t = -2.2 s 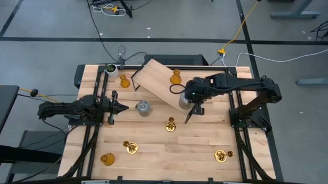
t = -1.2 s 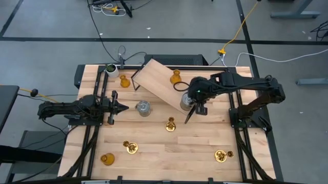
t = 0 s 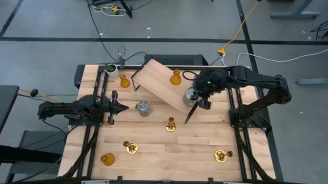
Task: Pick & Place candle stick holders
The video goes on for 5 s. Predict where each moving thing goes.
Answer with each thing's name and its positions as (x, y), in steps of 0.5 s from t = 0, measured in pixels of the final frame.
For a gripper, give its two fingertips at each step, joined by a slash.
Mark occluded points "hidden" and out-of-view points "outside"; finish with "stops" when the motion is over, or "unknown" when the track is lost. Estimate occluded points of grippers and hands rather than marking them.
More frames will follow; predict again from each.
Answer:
robot's right gripper: (194, 94)/(194, 94) (193, 96)/(193, 96) (193, 97)/(193, 97) (193, 97)/(193, 97) (193, 97)/(193, 96) (193, 99)/(193, 94) (195, 88)/(197, 82) (199, 80)/(200, 80) (199, 84)/(199, 84) (200, 85)/(200, 85) (199, 89)/(199, 89)

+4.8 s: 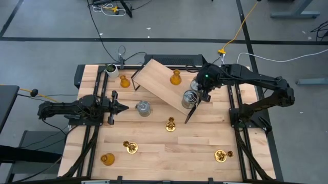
robot's right gripper: (199, 88)/(199, 88) (200, 90)/(200, 90) (200, 90)/(200, 90) (200, 88)/(200, 88) (200, 84)/(200, 84) (204, 82)/(204, 82) (205, 90)/(205, 90) (204, 109)/(203, 109) (203, 120)/(203, 120) (207, 132)/(207, 131) (214, 143)/(213, 142)

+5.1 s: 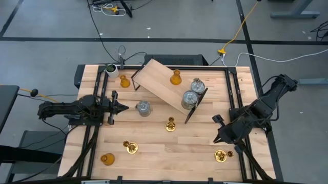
robot's right gripper: (215, 143)/(214, 142) (219, 147)/(215, 142) (226, 155)/(215, 143) (235, 162)/(220, 151) (236, 163)/(223, 152) (233, 161)/(221, 150) (230, 160)/(219, 149) (230, 159)/(219, 149) (229, 160)/(220, 153) (227, 159)/(222, 154) (225, 157)/(224, 156)

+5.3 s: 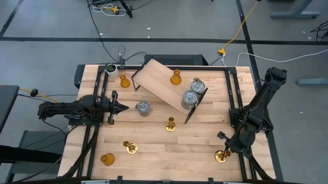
gold candlestick holder: (223, 155) (224, 158) (223, 158) (214, 149) (198, 139) (182, 123) (169, 100) (167, 84) (164, 79) (162, 83) (163, 84)
robot's right gripper: (225, 157)/(224, 156) (225, 159)/(225, 159) (226, 160)/(225, 160) (218, 148)/(218, 148) (201, 140)/(201, 140) (181, 125)/(181, 125) (169, 96)/(169, 96) (167, 77)/(167, 76) (164, 75)/(164, 75) (160, 80)/(160, 79) (162, 81)/(162, 81)

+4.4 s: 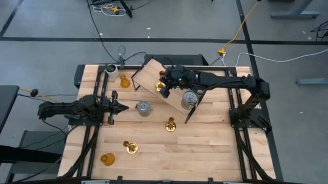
robot's right gripper: (160, 79)/(160, 79) (161, 81)/(162, 81) (161, 83)/(162, 82) (160, 84)/(162, 81) (159, 88)/(164, 80) (166, 84)/(171, 76) (175, 84)/(178, 76) (176, 101)/(176, 92) (171, 113)/(170, 104) (170, 123)/(169, 115) (171, 123)/(169, 114)

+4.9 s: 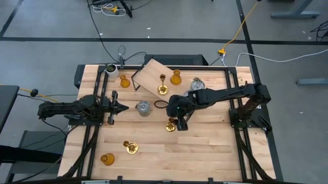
gold candlestick holder: (171, 125) (171, 125) (171, 125) (171, 125) (170, 125) (170, 125) (168, 117) (168, 109) (171, 100) (174, 92) (175, 91)
robot's right gripper: (171, 123)/(169, 114) (172, 125)/(170, 117) (172, 125)/(170, 117) (171, 123)/(170, 116) (171, 122)/(170, 117) (170, 122)/(169, 116) (168, 115)/(167, 109) (170, 104)/(170, 98) (172, 93)/(172, 87) (175, 86)/(176, 80) (176, 86)/(177, 80)

